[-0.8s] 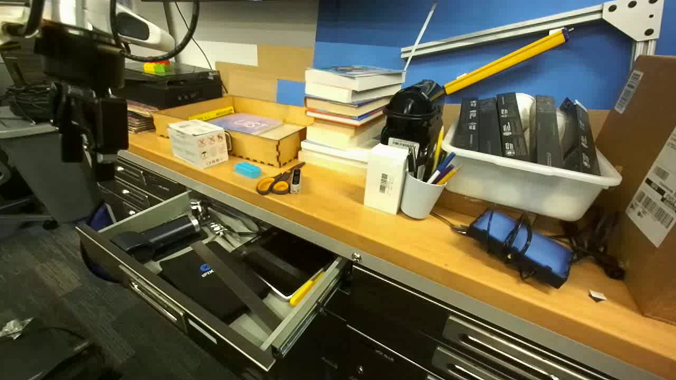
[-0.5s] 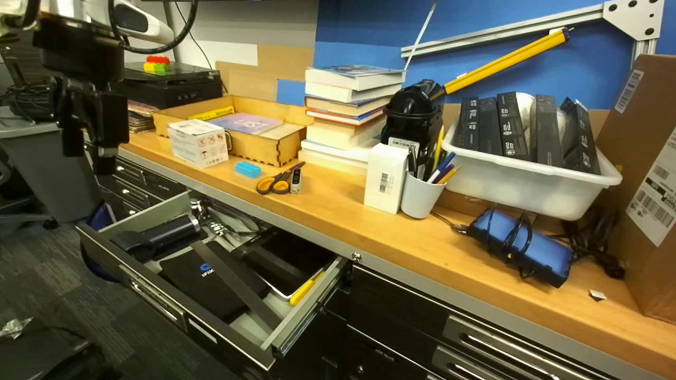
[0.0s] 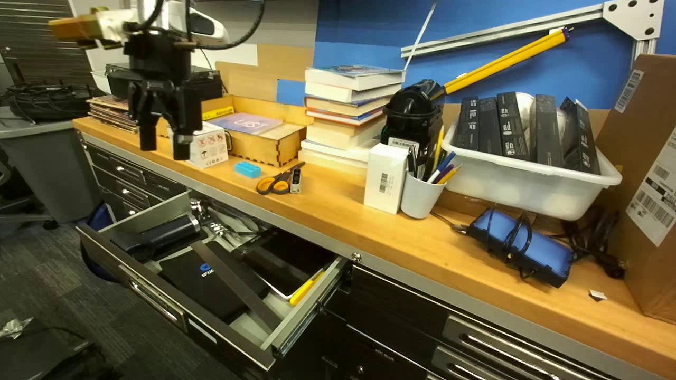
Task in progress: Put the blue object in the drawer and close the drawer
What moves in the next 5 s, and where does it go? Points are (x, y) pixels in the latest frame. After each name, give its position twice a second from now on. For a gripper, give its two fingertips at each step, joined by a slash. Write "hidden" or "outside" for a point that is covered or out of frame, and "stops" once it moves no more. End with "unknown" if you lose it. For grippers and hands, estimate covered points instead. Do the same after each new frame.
blue toy brick: (247, 170) (247, 170) (247, 170) (247, 170) (247, 169) (227, 176) (208, 202) (217, 246) (219, 249) (219, 249) (226, 245)
gripper: (183, 160)/(152, 152) (251, 146)/(221, 140) (257, 156)/(230, 149) (260, 170)/(236, 161) (263, 173)/(248, 166) (246, 180)/(232, 172) (221, 206)/(209, 195) (225, 240)/(214, 220) (180, 278)/(169, 250) (139, 314)/(131, 280) (145, 324)/(135, 290)

